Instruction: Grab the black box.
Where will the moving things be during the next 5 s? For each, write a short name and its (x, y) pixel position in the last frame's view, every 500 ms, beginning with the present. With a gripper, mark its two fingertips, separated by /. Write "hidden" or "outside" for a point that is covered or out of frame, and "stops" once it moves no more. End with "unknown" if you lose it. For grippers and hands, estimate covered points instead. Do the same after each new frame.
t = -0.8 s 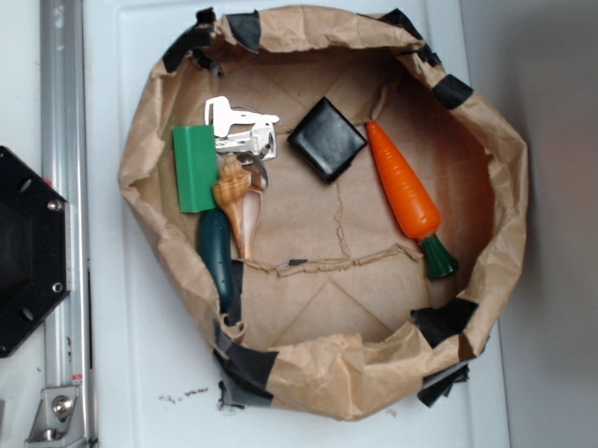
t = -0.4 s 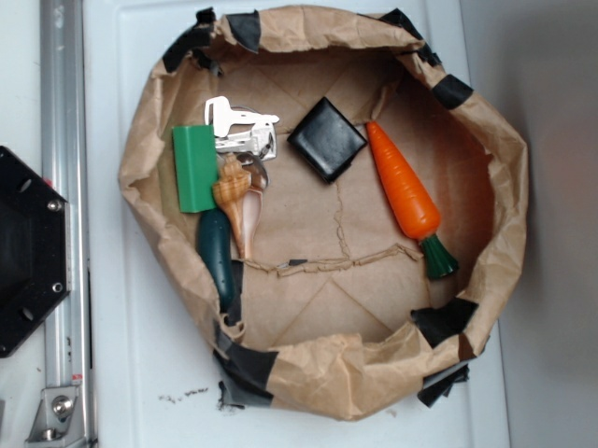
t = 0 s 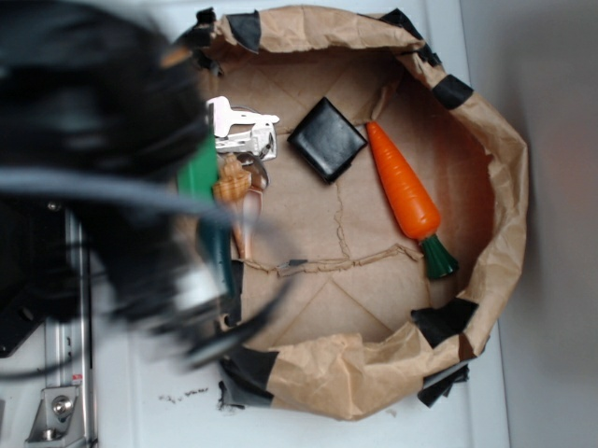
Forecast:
robot gripper: (89, 229)/(163, 191) (237, 178)/(311, 129) (279, 157)/(345, 106) (292, 150)/(353, 104) (299, 149)/(360, 106) (299, 146)/(358, 105) (298, 143)/(354, 104) (305, 147)/(361, 109) (316, 151)/(372, 114) (281, 159)/(341, 126) (263, 163)/(325, 135)

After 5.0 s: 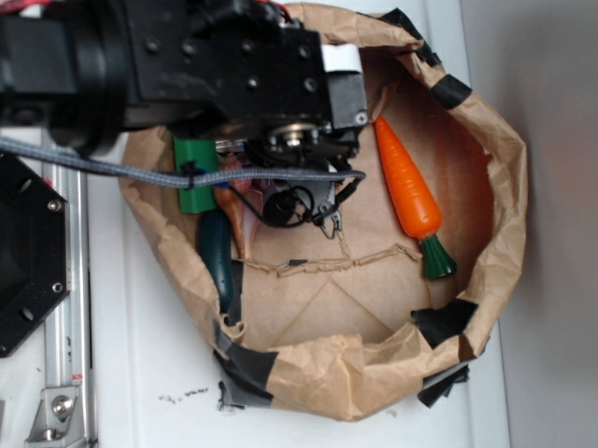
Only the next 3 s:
robot gripper: (263, 163)/(325, 135) (263, 163)/(327, 143) (285, 159)/(350, 140) (300, 159)/(362, 140) (301, 162)/(364, 145) (287, 171)/(352, 156) (282, 177)/(349, 163)

